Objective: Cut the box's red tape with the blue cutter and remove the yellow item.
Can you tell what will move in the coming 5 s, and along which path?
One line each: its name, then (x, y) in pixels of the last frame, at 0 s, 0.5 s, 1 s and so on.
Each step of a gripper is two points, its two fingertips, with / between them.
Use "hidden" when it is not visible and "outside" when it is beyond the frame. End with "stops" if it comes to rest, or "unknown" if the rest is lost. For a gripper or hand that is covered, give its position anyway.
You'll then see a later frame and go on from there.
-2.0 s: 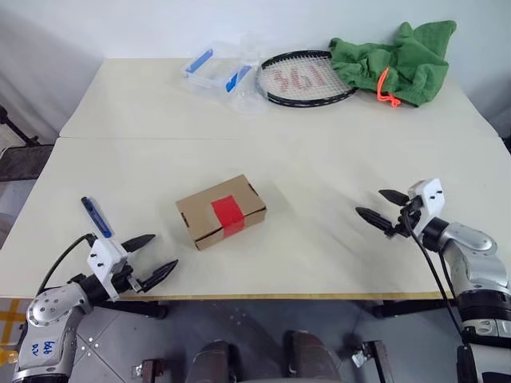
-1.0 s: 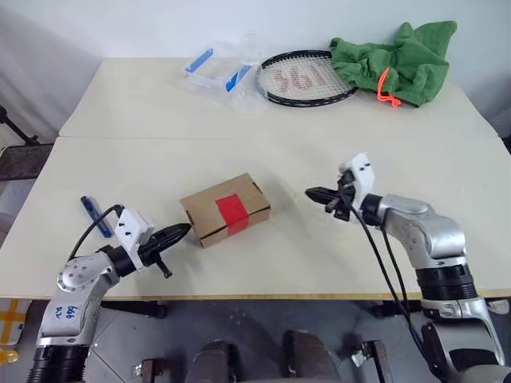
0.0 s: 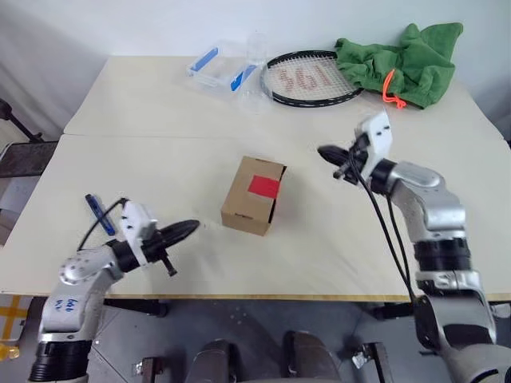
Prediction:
cardboard box with red tape: (253, 195) (252, 200) (261, 209) (277, 217) (283, 216) (283, 216) (286, 217) (291, 217) stops
blue cutter: (100, 215) (99, 215) (102, 214) (103, 214) (102, 214) (102, 214) (105, 212) (112, 208) (110, 208) (102, 210) (103, 210)
left gripper: (198, 221)/(200, 223) (217, 221)/(219, 223) (253, 237)/(254, 240) (267, 244)/(268, 247) (248, 224)/(249, 227) (157, 176)/(180, 189) (47, 205)/(99, 199) (67, 223)/(109, 211) (86, 221)/(114, 214) (97, 220)/(106, 219) (93, 222)/(109, 219)
right gripper: (319, 148)/(318, 150) (294, 192)/(294, 195) (284, 193)/(283, 196) (300, 202)/(299, 204) (311, 196)/(311, 199) (341, 156)/(330, 173) (332, 139)/(317, 165) (307, 146)/(295, 172) stops

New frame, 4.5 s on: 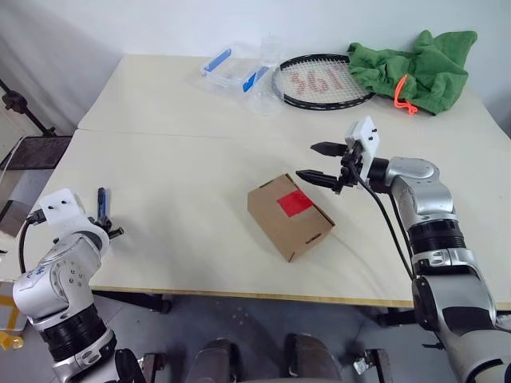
blue cutter: (102, 210) (103, 210) (103, 210) (104, 211) (98, 211) (118, 214) (185, 235) (196, 263) stops
left gripper: (97, 220)/(106, 219) (93, 222)/(109, 219) (88, 223)/(112, 219) (82, 225)/(109, 221) (92, 226)/(101, 224) (112, 230)/(117, 229) (170, 246)/(172, 251) (175, 263)/(176, 269) stops
right gripper: (310, 147)/(295, 172) (311, 147)/(296, 172) (311, 148)/(297, 173) (313, 148)/(297, 173) (314, 148)/(299, 172) (311, 148)/(297, 175) (276, 167)/(269, 197) (221, 242)/(220, 245) (219, 255)/(219, 260) (205, 259)/(207, 266) (212, 257)/(214, 264)

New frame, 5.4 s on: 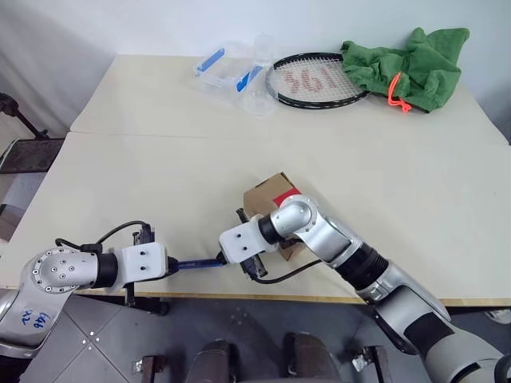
blue cutter: (196, 264) (196, 264) (193, 232) (206, 206) (220, 180) (219, 178) (219, 173) (223, 165) (267, 150) (311, 135) (326, 156)
left gripper: (178, 262)/(179, 269) (178, 262)/(179, 269) (176, 235)/(179, 240) (190, 211)/(193, 217) (203, 188)/(207, 195) (195, 185)/(205, 196) (186, 181)/(201, 199) (161, 177)/(188, 203) (206, 176)/(224, 196) (252, 174)/(260, 190) (274, 185)/(276, 192)
right gripper: (216, 256)/(218, 263) (198, 259)/(200, 264) (235, 195)/(235, 214) (220, 188)/(218, 201) (204, 182)/(202, 188) (209, 179)/(206, 185) (214, 174)/(211, 180) (220, 165)/(218, 171) (264, 150)/(261, 156) (307, 135)/(304, 142) (322, 156)/(319, 163)

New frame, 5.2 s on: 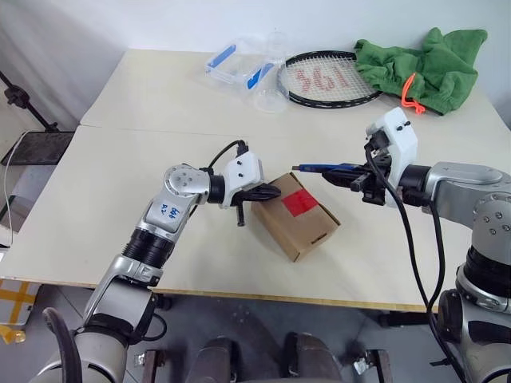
blue cutter: (330, 168) (333, 174) (337, 178) (342, 183) (346, 189) (363, 205) (395, 209) (420, 209) (391, 241) stops
left gripper: (280, 191)/(281, 193) (282, 190)/(283, 193) (285, 190)/(285, 192) (287, 189)/(288, 191) (288, 188)/(289, 191) (289, 188)/(290, 191) (288, 187)/(289, 189) (279, 192)/(279, 195) (253, 222)/(253, 225) (261, 220)/(262, 223) (264, 213)/(264, 216)
right gripper: (324, 168)/(322, 176) (328, 175)/(325, 182) (333, 179)/(330, 187) (338, 184)/(335, 191) (340, 191)/(337, 199) (358, 209)/(356, 216) (390, 212)/(387, 219) (424, 204)/(416, 211) (418, 204)/(395, 213) (363, 170)/(350, 181) (325, 201)/(324, 204)

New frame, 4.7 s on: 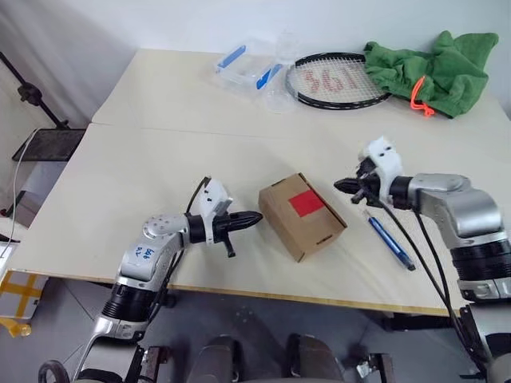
cardboard box with red tape: (302, 217) (293, 221) (284, 230) (281, 233) (282, 233) (281, 233) (282, 233) (283, 233) stops
left gripper: (262, 215)/(263, 217) (265, 212)/(265, 215) (256, 220)/(256, 223) (260, 208)/(260, 210) (270, 207)/(270, 209) (273, 215)/(273, 218) stops
right gripper: (335, 183)/(334, 185) (318, 214)/(317, 217) (310, 224)/(310, 227) (317, 201)/(306, 217) (321, 182)/(301, 206) (328, 192)/(310, 217) (328, 179)/(309, 202) (322, 175)/(305, 194) (319, 194)/(309, 205) (315, 213)/(312, 216) (302, 218)/(301, 221)

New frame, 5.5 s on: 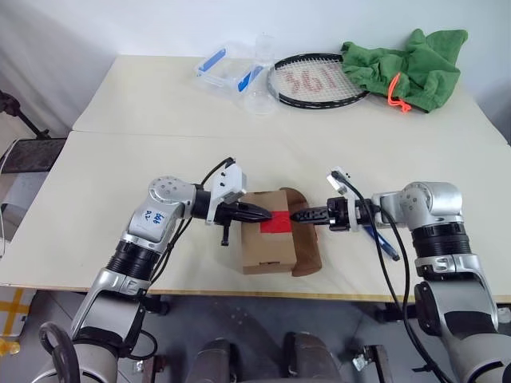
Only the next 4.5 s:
cardboard box with red tape: (279, 232) (280, 233) (290, 224) (315, 214) (300, 210) (293, 209) (286, 208) (288, 211) (292, 219) (297, 227)
blue cutter: (378, 237) (381, 238) (385, 239) (386, 239) (384, 238) (382, 237) (380, 237) (380, 239) (387, 241) (393, 243)
left gripper: (271, 215)/(271, 217) (261, 212)/(261, 214) (263, 208)/(263, 211) (269, 213)/(269, 215) (265, 203)/(265, 206) (254, 208)/(254, 211) (244, 213)/(243, 216) (236, 216)/(235, 222) (233, 213)/(231, 227) (229, 210)/(227, 233)
right gripper: (291, 215)/(290, 218) (294, 220)/(293, 222) (303, 206)/(302, 209) (315, 186)/(313, 188) (299, 183)/(298, 185) (298, 181)/(297, 183) (297, 179)/(296, 182) (309, 185)/(308, 188) (318, 200)/(316, 202) (327, 215)/(324, 217)

